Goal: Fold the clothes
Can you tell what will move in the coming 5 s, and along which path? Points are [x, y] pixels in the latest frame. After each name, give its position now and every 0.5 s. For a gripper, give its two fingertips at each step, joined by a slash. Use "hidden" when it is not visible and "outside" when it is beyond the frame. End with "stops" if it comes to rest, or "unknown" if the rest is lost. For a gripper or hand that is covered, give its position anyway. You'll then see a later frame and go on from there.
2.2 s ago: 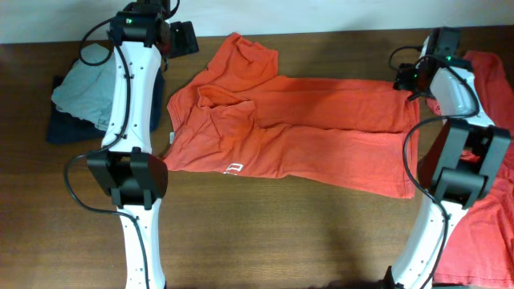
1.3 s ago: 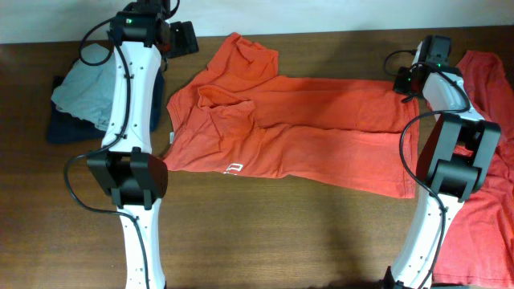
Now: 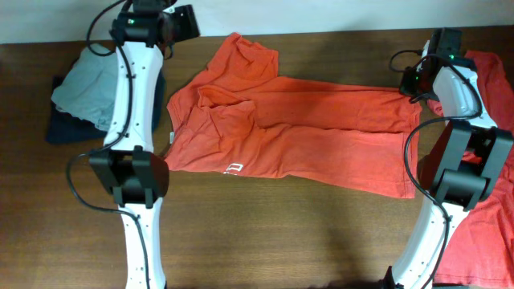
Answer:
robot's left gripper: [168, 31]/[196, 23] [218, 53]/[244, 52] [231, 45]/[254, 45] [203, 56]/[224, 54] [205, 78]/[214, 77] [187, 71]/[214, 69] [192, 39]/[215, 37] [200, 59]/[220, 57] [204, 59]/[216, 58] [207, 60]/[224, 59] [216, 59]/[216, 59]

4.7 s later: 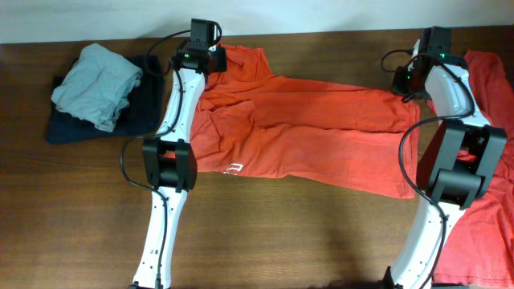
orange T-shirt with white lettering: [289, 128] [289, 128] [289, 126] [291, 124] [292, 135] [290, 142] [288, 146] [288, 150] [279, 153] stops
robot's left gripper: [210, 59]/[220, 59] [215, 61]/[215, 61] [209, 35]/[209, 35] [201, 49]/[201, 49] [187, 74]/[187, 74] [187, 84]/[187, 84] [188, 105]/[188, 105] [185, 133]/[185, 133] [163, 135]/[163, 135] [166, 142]/[166, 142] [165, 148]/[166, 148]
robot's right gripper: [402, 89]/[404, 90] [403, 89]/[403, 89] [406, 86]/[407, 86] [413, 88]/[413, 88] [412, 107]/[413, 107] [409, 125]/[409, 126] [408, 135]/[408, 135] [400, 154]/[400, 154] [402, 177]/[402, 177] [403, 178]/[404, 178] [401, 180]/[407, 182]

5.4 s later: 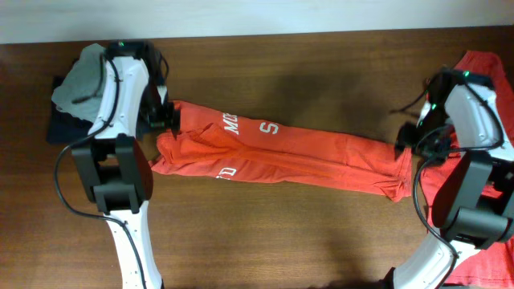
robot's left gripper: [144, 141]/[175, 138] [181, 108]/[185, 108] [209, 116]/[212, 116] [233, 119]/[236, 119] [254, 143]/[256, 143] [255, 160]/[255, 160] [250, 156]/[250, 156] [225, 133]/[225, 133] [222, 151]/[222, 151] [223, 150]/[223, 150] [224, 122]/[224, 122]
robot's right gripper: [395, 158]/[418, 167] [352, 130]/[352, 130] [303, 133]/[303, 133] [313, 140]/[313, 140] [338, 140]/[338, 140] [341, 141]/[341, 141] [342, 141]/[342, 141] [342, 141]/[343, 141] [346, 144]/[349, 144] [380, 152]/[382, 153] [380, 169]/[380, 169]

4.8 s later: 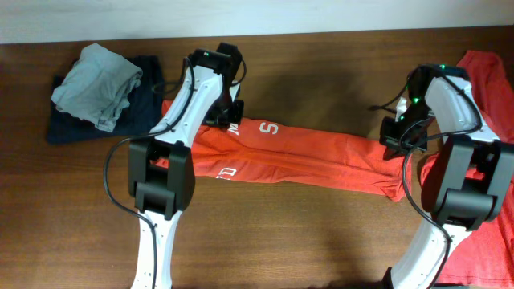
orange T-shirt with white lettering: [278, 154] [278, 153] [280, 149] [281, 147] [281, 147] [288, 145] [300, 143] [310, 140] [317, 136] [296, 138] [288, 141]
robot's left gripper: [225, 128]/[225, 128] [225, 114]/[225, 114] [225, 113]/[225, 113] [219, 113]/[228, 114] [212, 111]/[236, 114] [211, 111]/[236, 114] [178, 89]/[204, 88] [133, 95]/[161, 89] [126, 97]/[163, 89] stops
robot's right gripper: [383, 160]/[383, 160] [380, 171]/[380, 171] [383, 154]/[384, 154] [401, 128]/[412, 131] [403, 138]/[418, 144] [402, 144]/[402, 144] [413, 125]/[414, 125] [448, 123]/[449, 123] [429, 94]/[429, 94] [352, 82]/[353, 82] [301, 106]/[302, 106]

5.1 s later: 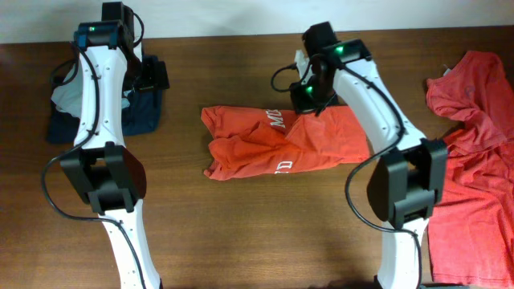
robot's right gripper: [299, 110]/[299, 110] [289, 112]/[303, 110] [290, 118]/[311, 115] [312, 125]/[313, 125] [302, 138]/[302, 138] [285, 152]/[289, 152] [295, 142]/[296, 142] [298, 137]/[300, 137] [287, 162]/[288, 162] [283, 131]/[285, 131] [276, 120]/[282, 119]

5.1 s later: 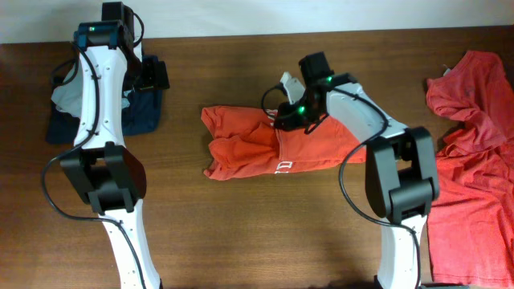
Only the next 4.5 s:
orange T-shirt with white lettering: [285, 140] [285, 140] [285, 140] [285, 140] [285, 140] [285, 140] [306, 139] [321, 138] [323, 140] [318, 142]
robot's right gripper: [275, 125]/[281, 124] [275, 112]/[288, 110] [365, 106]/[383, 109] [368, 130]/[383, 133] [352, 134]/[365, 137] [350, 134]/[353, 134] [369, 129]/[369, 129] [413, 116]/[414, 116] [389, 100]/[390, 100] [331, 116]/[332, 116]

